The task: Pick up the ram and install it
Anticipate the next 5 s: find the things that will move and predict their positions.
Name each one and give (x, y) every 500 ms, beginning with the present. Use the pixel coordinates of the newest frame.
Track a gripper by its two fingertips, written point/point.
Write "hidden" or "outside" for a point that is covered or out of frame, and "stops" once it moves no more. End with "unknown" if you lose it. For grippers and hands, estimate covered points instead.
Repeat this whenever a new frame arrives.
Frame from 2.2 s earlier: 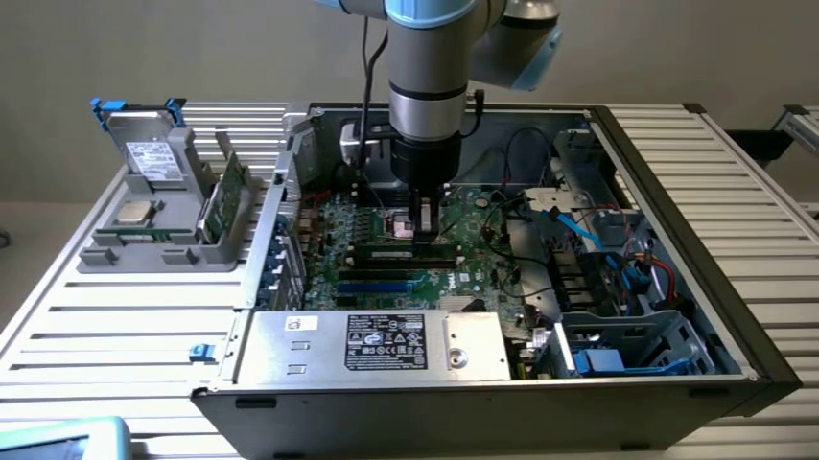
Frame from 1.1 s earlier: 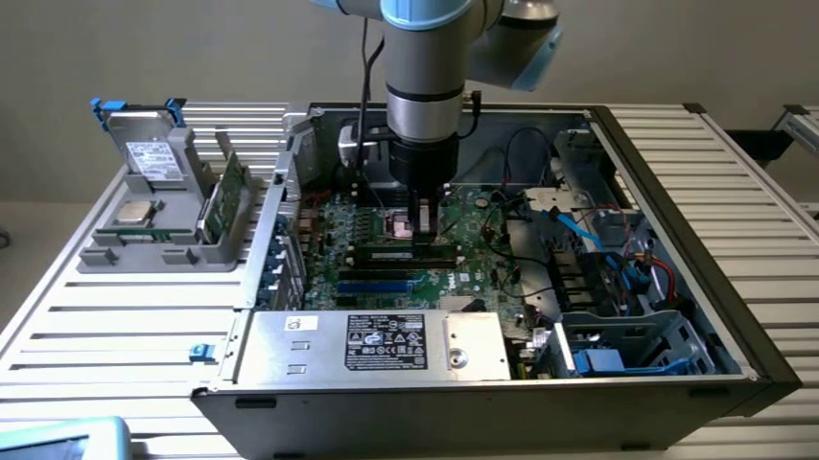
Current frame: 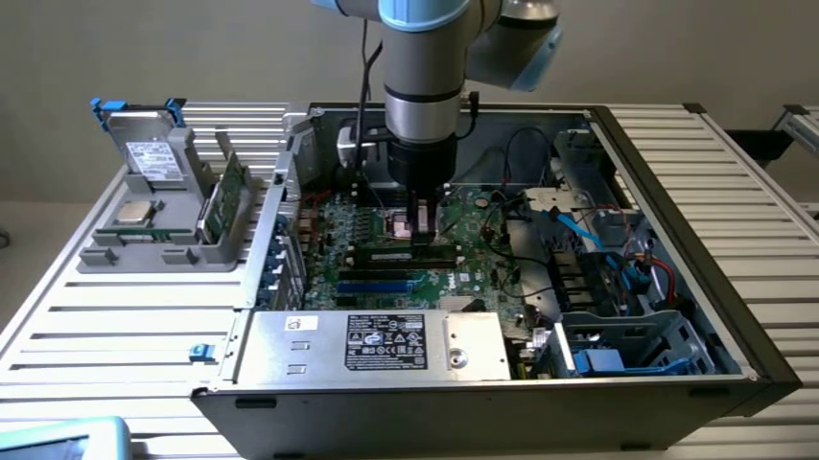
gripper: (419, 247)/(419, 249) (419, 247)/(419, 249) (418, 247)/(418, 249) (418, 247)/(418, 249) (418, 248)/(418, 250) (418, 248)/(418, 250) (418, 249)/(418, 251) (418, 248)/(418, 250) (421, 236)/(422, 242) (427, 228)/(428, 234) (429, 226)/(430, 232)

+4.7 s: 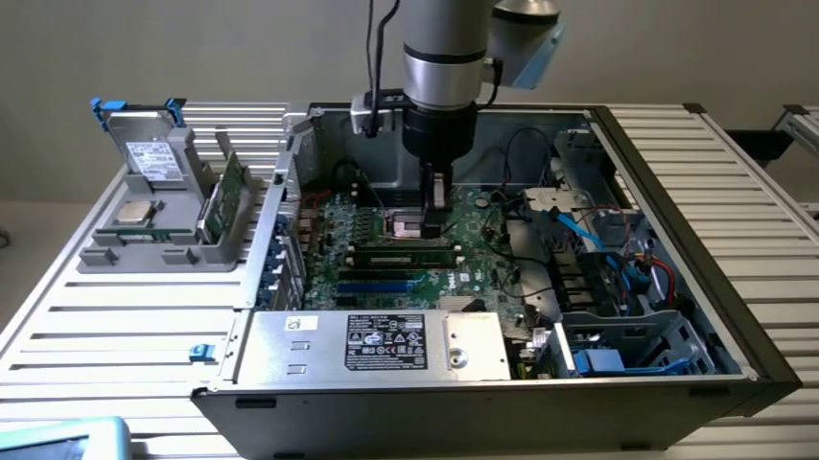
gripper: (429, 226)/(430, 233) (429, 226)/(430, 232) (429, 226)/(430, 232) (430, 228)/(430, 230) (432, 229)/(432, 230) (436, 232)/(436, 233) (435, 237)/(435, 238) (435, 242)/(435, 242) stops

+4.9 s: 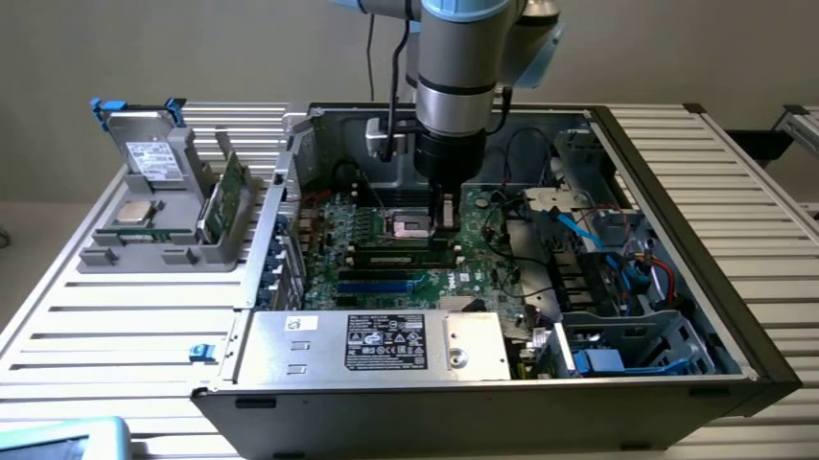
gripper: (437, 244)/(437, 245) (437, 245)/(437, 245) (437, 245)/(437, 246) (437, 246)/(437, 247) (437, 248)/(437, 248) (432, 242)/(432, 242) (417, 241)/(417, 242) (403, 242)/(403, 242) (396, 244)/(396, 245) stops

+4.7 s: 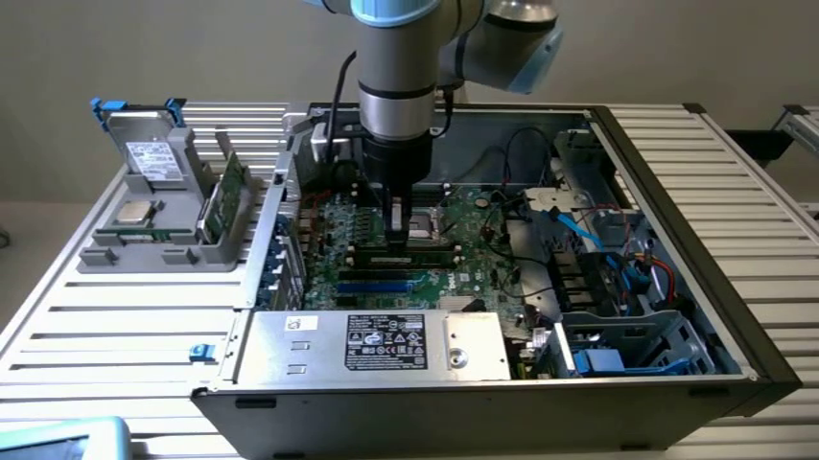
gripper: (396, 247)/(396, 247) (396, 248)/(396, 249) (396, 249)/(396, 249) (397, 245)/(397, 246) (404, 235)/(404, 236) (412, 233)/(412, 234) stops

